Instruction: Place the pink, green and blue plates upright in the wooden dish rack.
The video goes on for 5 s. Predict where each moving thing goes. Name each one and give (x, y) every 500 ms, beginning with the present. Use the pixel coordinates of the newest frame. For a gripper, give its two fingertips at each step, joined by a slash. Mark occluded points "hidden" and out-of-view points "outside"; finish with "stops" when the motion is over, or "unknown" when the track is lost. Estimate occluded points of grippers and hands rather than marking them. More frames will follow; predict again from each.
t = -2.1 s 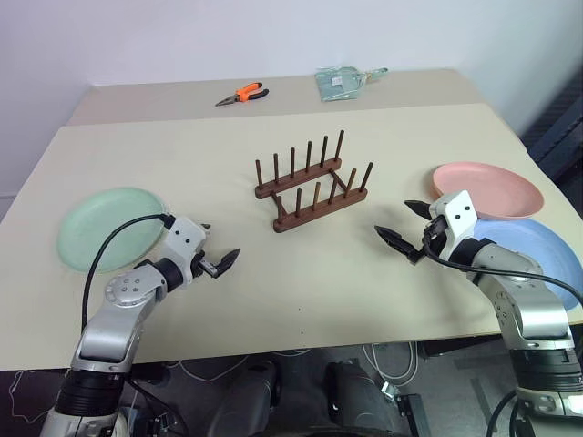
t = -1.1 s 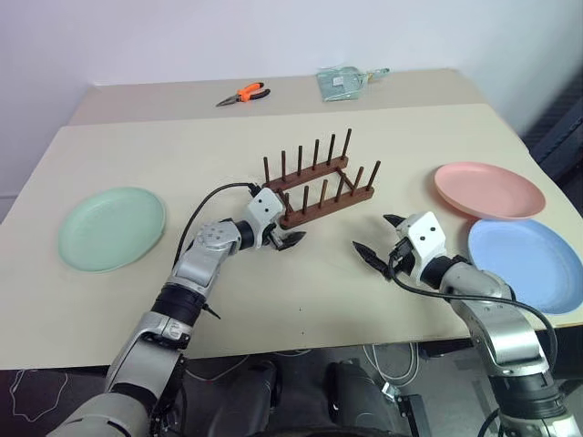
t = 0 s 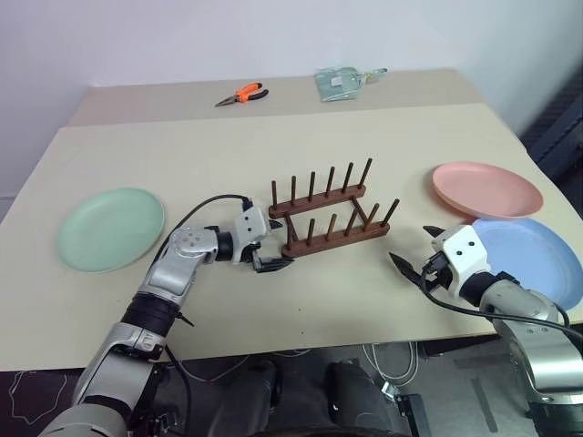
wooden dish rack: (331, 212) (329, 204) (327, 193) stops
pink plate: (488, 190) (488, 190) (488, 190) (488, 190) (487, 178) (479, 117) (426, 105) (401, 133) (381, 156) stops
green plate: (112, 229) (112, 229) (112, 229) (112, 229) (112, 229) (112, 229) (112, 229) (112, 229) (112, 229) (114, 227) (123, 220)
left gripper: (283, 225)/(295, 260) (274, 228)/(284, 250) (281, 226)/(288, 236) (292, 233)/(296, 238) (307, 239)/(312, 245) (298, 238)/(302, 243) (296, 237)/(301, 243) (299, 238)/(303, 244) (271, 239)/(275, 245) (118, 239)/(125, 246) (68, 235)/(73, 241)
right gripper: (422, 227)/(388, 252) (407, 226)/(386, 244) (398, 217)/(383, 232) (442, 206)/(424, 215) (469, 182)/(459, 187) (446, 134)/(433, 137) (453, 90)/(425, 90) (458, 87)/(427, 87) (445, 101)/(414, 106) (366, 184)/(345, 213) (330, 218)/(313, 257)

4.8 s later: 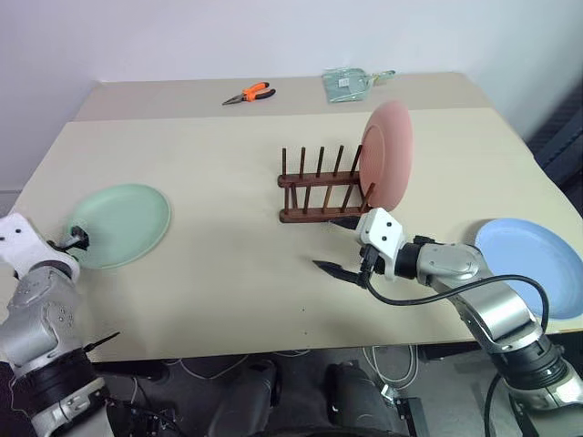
green plate: (118, 226) (133, 208) (233, 110) (291, 114) (305, 120) (328, 98) (332, 137) (333, 155) stops
blue plate: (527, 265) (527, 265) (527, 265) (527, 265) (527, 265) (527, 265) (527, 265) (527, 265) (527, 265) (529, 256) (478, 54)
left gripper: (60, 242)/(66, 249) (84, 220)/(88, 225) (176, 94)/(181, 100) (225, 88)/(233, 90) (98, 51)/(143, 41) (222, 199)/(249, 218) (250, 215)/(274, 236) (260, 219)/(282, 242) (283, 223)/(304, 249) (294, 226)/(313, 254) (270, 217)/(290, 242)
right gripper: (328, 220)/(312, 260) (335, 212)/(317, 251) (311, 154)/(291, 202) (296, 166)/(299, 174) (304, 170)/(305, 178) (325, 134)/(314, 135) (328, 144)/(316, 144) (364, 132)/(335, 165) (457, 222)/(421, 251) (489, 252)/(477, 262) (474, 55)/(447, 60)

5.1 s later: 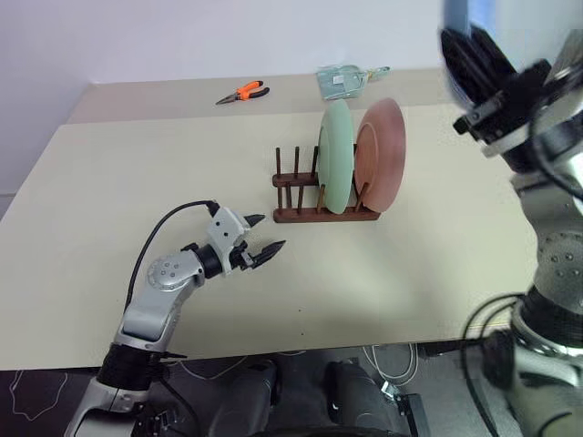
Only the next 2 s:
pink plate: (381, 156) (381, 156) (368, 155) stops
blue plate: (470, 23) (263, 101) (278, 136) (280, 158) (280, 158)
left gripper: (266, 216)/(286, 240) (220, 205)/(243, 225) (227, 208)/(251, 229) (230, 209)/(254, 230) (221, 219)/(245, 239)
right gripper: (471, 25)/(442, 29) (270, 83)/(256, 80) (280, 100)/(269, 99) (282, 94)/(246, 107) (433, 204)/(404, 231)

